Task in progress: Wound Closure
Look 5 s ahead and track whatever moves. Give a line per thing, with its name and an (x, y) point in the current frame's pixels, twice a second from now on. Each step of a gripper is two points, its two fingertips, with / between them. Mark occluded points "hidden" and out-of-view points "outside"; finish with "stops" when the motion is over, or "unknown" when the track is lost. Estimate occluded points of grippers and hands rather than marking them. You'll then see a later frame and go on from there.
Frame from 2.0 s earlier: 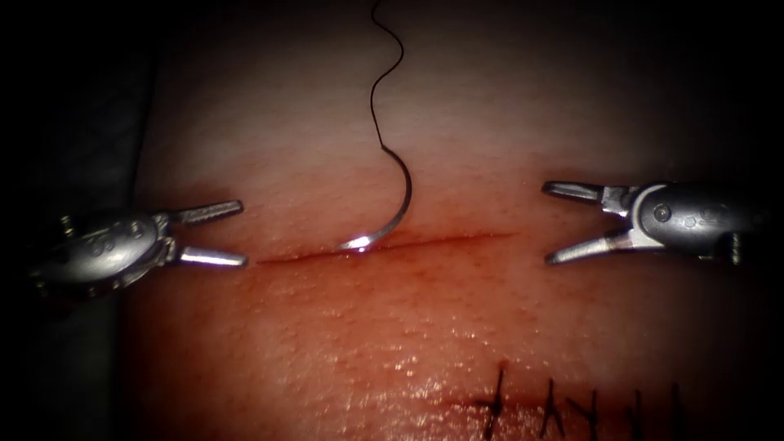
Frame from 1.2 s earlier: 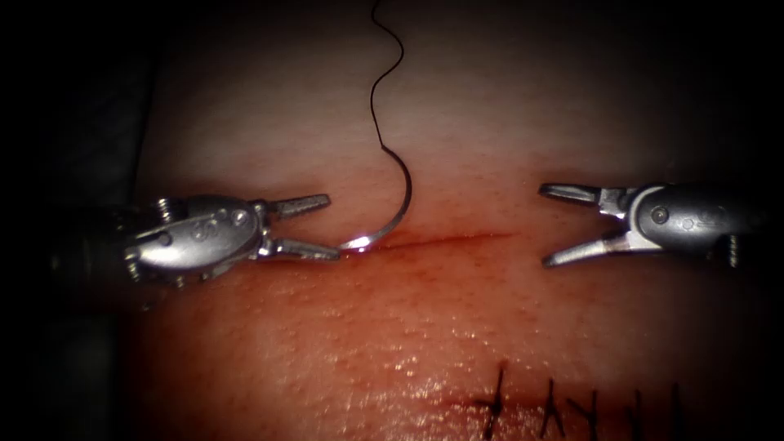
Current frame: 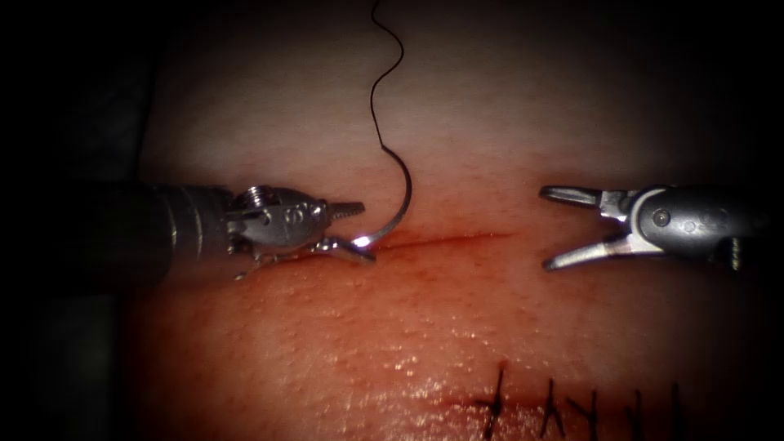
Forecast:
curved metal suture needle: (392, 206) (392, 206) (393, 203) (392, 200) (377, 186) (371, 183) (385, 192) (385, 200) (384, 209) (385, 212) (392, 223)
black suture thread: (386, 71) (386, 71) (386, 67) (383, 61) (350, 54) (333, 51) (358, 55) (365, 59) (396, 64) (406, 66) (411, 76)
left gripper: (364, 208)/(375, 258) (366, 214)/(376, 260) (368, 243)/(370, 252) (365, 246)/(366, 260) (352, 236)/(355, 251) (343, 233)/(350, 249) (350, 234)/(356, 251) (352, 240)/(360, 258) (318, 204)/(372, 308) (336, 196)/(385, 331) (364, 197)/(379, 307)
right gripper: (540, 192)/(544, 265) (540, 194)/(544, 267) (539, 192)/(541, 267) (510, 184)/(505, 258) (479, 175)/(469, 234) (458, 164)/(428, 220) (407, 149)/(371, 203) (385, 141)/(348, 195) (379, 142)/(360, 165) (373, 139)/(362, 159) (372, 150)/(363, 174)

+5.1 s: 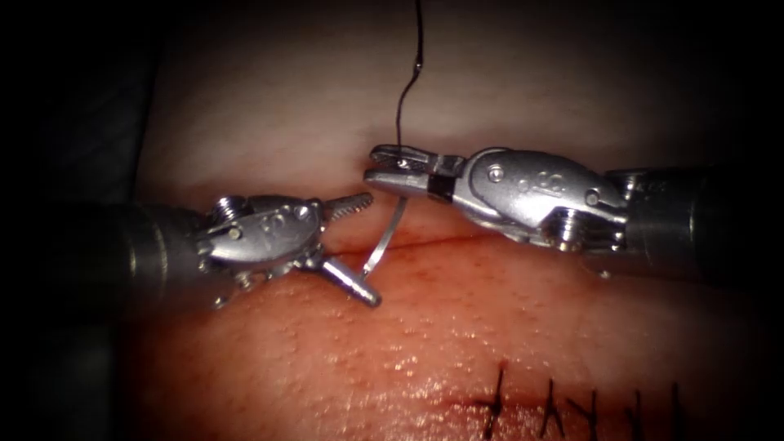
curved metal suture needle: (393, 225) (391, 225) (381, 224) (374, 223) (371, 212) (371, 209) (368, 209) (372, 205) (381, 200) (389, 196) (384, 176)
black suture thread: (412, 78) (412, 81) (405, 86) (386, 91) (355, 82) (353, 88) (350, 86) (363, 83) (386, 78) (410, 73) (395, 67)
left gripper: (370, 197)/(377, 303) (388, 214)/(388, 276) (397, 238)/(397, 256) (394, 237)/(393, 250) (396, 223)/(395, 235) (399, 217)/(399, 230) (397, 213)/(397, 226) (369, 201)/(378, 237) (326, 184)/(346, 259) (282, 167)/(314, 280) (270, 190)/(298, 301)
right gripper: (371, 152)/(364, 178) (370, 152)/(363, 178) (367, 143)/(356, 188) (368, 124)/(348, 202) (365, 122)/(338, 196) (359, 115)/(330, 186) (362, 122)/(338, 172) (366, 125)/(346, 163) (370, 126)/(356, 158) (375, 127)/(365, 153) (362, 116)/(357, 140)

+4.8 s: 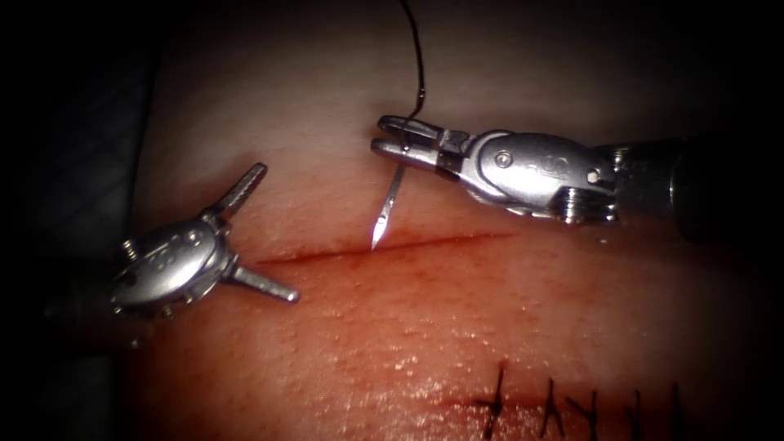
curved metal suture needle: (397, 185) (365, 162) (326, 175) (308, 186) (294, 190) (290, 188) (291, 203) (294, 236) (293, 262) (296, 268) (295, 273)
black suture thread: (420, 67) (358, 67) (314, 82) (292, 97) (274, 106) (267, 106) (274, 118) (293, 142) (300, 159) (301, 164) (298, 165)
left gripper: (263, 165)/(298, 298) (281, 227)/(298, 306) (311, 268)/(318, 312) (324, 290)/(330, 324) (332, 304)/(336, 331) (331, 307)/(333, 333) (325, 309)/(328, 337) (319, 314)/(323, 340) (314, 317)/(316, 343) stops
right gripper: (379, 121)/(372, 145) (337, 109)/(333, 132) (293, 127)/(293, 152) (276, 142)/(277, 165) (262, 148)/(265, 170) (258, 146)/(260, 168) (261, 162)/(262, 182) (264, 197)/(266, 215) (263, 225)/(265, 243) (268, 230)/(269, 247) (269, 235)/(270, 252)

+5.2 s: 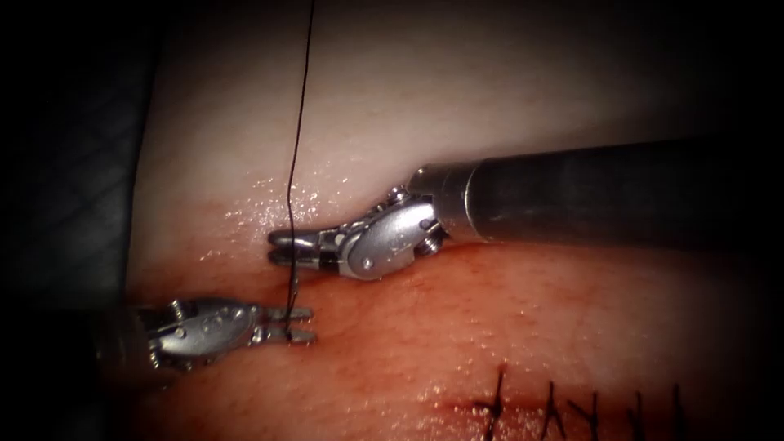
curved metal suture needle: (294, 274) (305, 281) (305, 278) (307, 268) (309, 257) (308, 246) (301, 231) (294, 216) (296, 194) (297, 189) (298, 204)
black suture thread: (295, 165) (309, 169) (306, 167) (296, 160) (286, 154) (275, 147) (262, 132) (249, 118) (243, 66) (238, 36) (237, 41)
right gripper: (268, 238)/(270, 255) (278, 241)/(279, 260) (281, 238)/(281, 256) (282, 231)/(282, 249) (283, 224)/(284, 243) (283, 215)/(284, 234) (278, 198)/(278, 217) (272, 181)/(272, 200) (270, 158)/(267, 173) (269, 150)/(265, 163) (270, 162)/(265, 175)

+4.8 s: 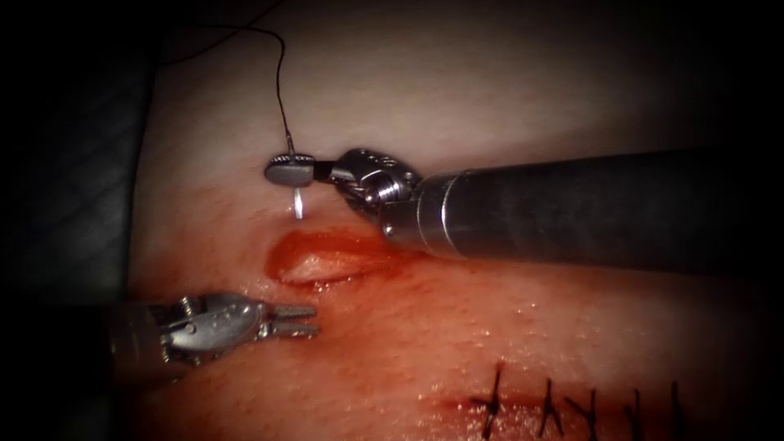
curved metal suture needle: (298, 200) (299, 212) (300, 223) (301, 235) (302, 246) (303, 257) (305, 265) (309, 264) (310, 276) (309, 293) (309, 309)
black suture thread: (238, 39) (236, 45) (234, 51) (233, 56) (228, 64) (224, 72) (220, 79) (218, 80) (213, 93) (208, 109) (202, 125)
left gripper: (315, 311)/(317, 331) (314, 312)/(315, 331) (312, 313)/(313, 332) (311, 314)/(311, 332) (308, 304)/(308, 334) (304, 293)/(305, 335) (305, 284)/(306, 335) (322, 275)/(326, 324) (324, 284)/(326, 324) (322, 298)/(322, 325) (320, 312)/(317, 327)
right gripper: (270, 159)/(265, 173) (271, 165)/(267, 179) (273, 172)/(269, 186) (274, 178)/(271, 192) (295, 174)/(293, 196) (316, 171)/(316, 200) (334, 169)/(335, 203) (338, 173)/(339, 203) (343, 175)/(342, 211) (348, 177)/(346, 220) (353, 179)/(350, 229)

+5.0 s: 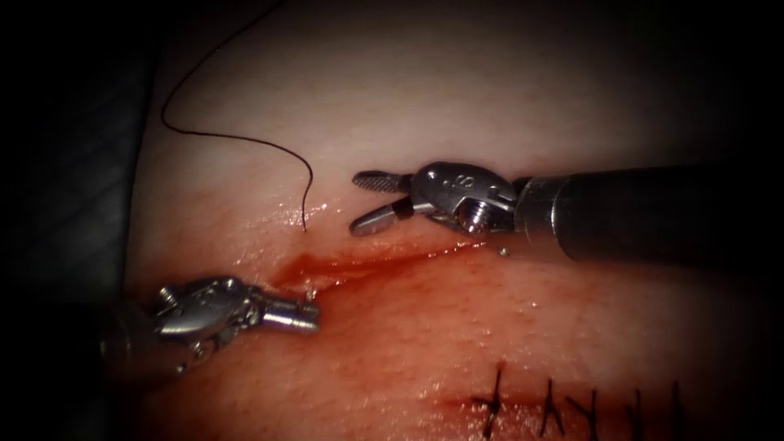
curved metal suture needle: (309, 309) (305, 330) (295, 293) (287, 198) (288, 198) (296, 208) (307, 219) (314, 225) (318, 225) (321, 230) (329, 232)
black suture thread: (202, 125) (202, 128) (217, 136) (270, 153) (273, 152) (274, 155) (276, 158) stops
left gripper: (320, 312)/(317, 327) (310, 340)/(305, 358) (299, 312)/(295, 335) (289, 230)/(289, 255) (296, 232)/(297, 256) (307, 250)/(308, 271) (320, 271)/(320, 289) (327, 280)/(328, 297) (332, 281)/(333, 298) (335, 285)/(335, 302) (312, 255)/(324, 323)
right gripper: (353, 179)/(350, 229) (349, 183)/(348, 235) (347, 186)/(345, 238) (349, 189)/(346, 237) (359, 178)/(354, 218) (348, 190)/(343, 224) (331, 207)/(328, 236) (317, 213)/(313, 239) (304, 212)/(299, 234) (302, 214)/(298, 236) (307, 216)/(303, 229)

